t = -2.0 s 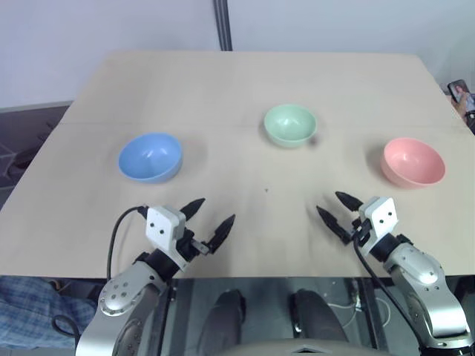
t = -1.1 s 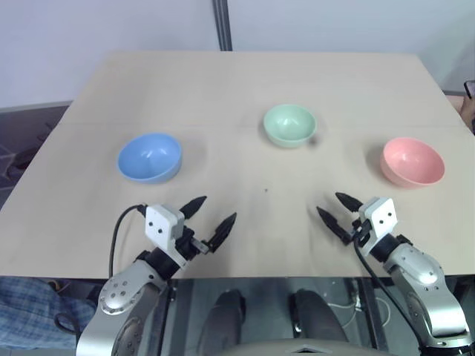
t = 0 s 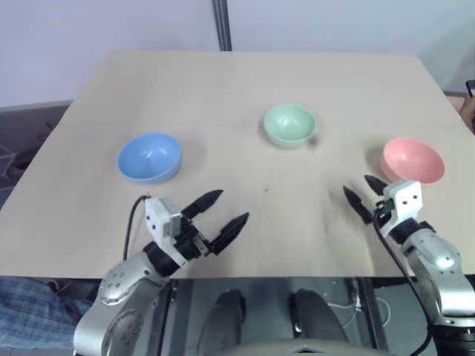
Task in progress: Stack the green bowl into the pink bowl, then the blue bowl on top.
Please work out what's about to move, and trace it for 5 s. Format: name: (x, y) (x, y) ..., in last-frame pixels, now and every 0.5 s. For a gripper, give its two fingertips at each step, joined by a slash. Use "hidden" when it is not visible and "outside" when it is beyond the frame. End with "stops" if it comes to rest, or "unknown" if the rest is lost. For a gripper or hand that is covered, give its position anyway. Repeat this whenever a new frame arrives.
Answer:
pink bowl: (413, 162) (416, 159) (418, 160) (415, 161) (339, 165) (286, 182) (283, 191) stops
left gripper: (223, 190)/(249, 212) (229, 177)/(252, 210) (235, 173)/(257, 205) (236, 173)/(258, 205) (235, 181)/(257, 213) (232, 188)/(253, 221) (226, 191)/(246, 224) (226, 188)/(246, 221) (224, 172)/(246, 202) (196, 151)/(226, 171) (177, 149)/(209, 164)
right gripper: (343, 185)/(364, 175) (370, 170)/(393, 161) (373, 171)/(397, 159) (383, 169)/(396, 161) (318, 189)/(330, 182) (272, 214)/(277, 205) (274, 223)/(278, 199) (302, 202)/(309, 179) (312, 164)/(324, 147) (290, 141)/(301, 123) (272, 151)/(286, 130)

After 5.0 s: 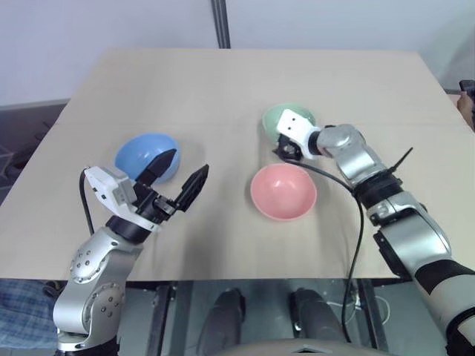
green bowl: (289, 125) (289, 121) (273, 148) (260, 173) (279, 188) (283, 192) stops
blue bowl: (150, 157) (150, 157) (150, 157) (150, 157) (150, 157) (149, 158) (148, 159) (143, 162) (135, 164) (128, 165) (154, 156)
left gripper: (177, 149)/(209, 164) (171, 155)/(203, 168) (184, 150)/(213, 168) (195, 148)/(221, 170) (196, 151)/(222, 173) (187, 157)/(213, 177) (171, 165)/(199, 181) (155, 177)/(184, 190) (153, 178)/(169, 184) (151, 179)/(157, 179) (176, 171)/(183, 171)
right gripper: (272, 151)/(286, 130) (277, 140)/(282, 133) (265, 178)/(270, 169) (256, 212)/(260, 200) (268, 215)/(265, 182) (294, 196)/(295, 162) (324, 183)/(329, 151) (347, 172)/(358, 141) stops

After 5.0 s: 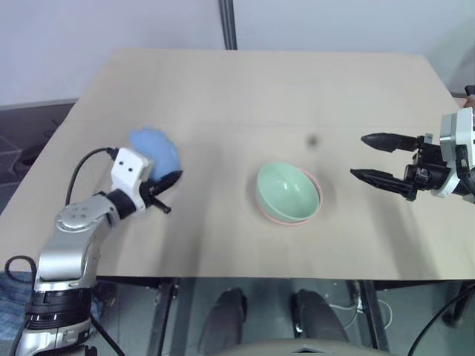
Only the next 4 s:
blue bowl: (154, 156) (216, 116) (258, 128) (291, 150) (303, 181) (301, 182) (295, 185) stops
left gripper: (176, 171)/(183, 171) (225, 151)/(231, 153) (254, 157)/(258, 157) (279, 163)/(276, 160) (272, 171)/(292, 154) (275, 154)/(286, 127) (194, 42)/(217, 73) (187, 143)/(204, 159) (183, 156)/(198, 174)
right gripper: (350, 171)/(361, 139) (348, 172)/(358, 140) (347, 172)/(358, 141) (347, 174)/(358, 142) (347, 174)/(358, 142) (347, 174)/(358, 143) (347, 175)/(358, 143) (359, 179)/(369, 148) (368, 184)/(378, 154)

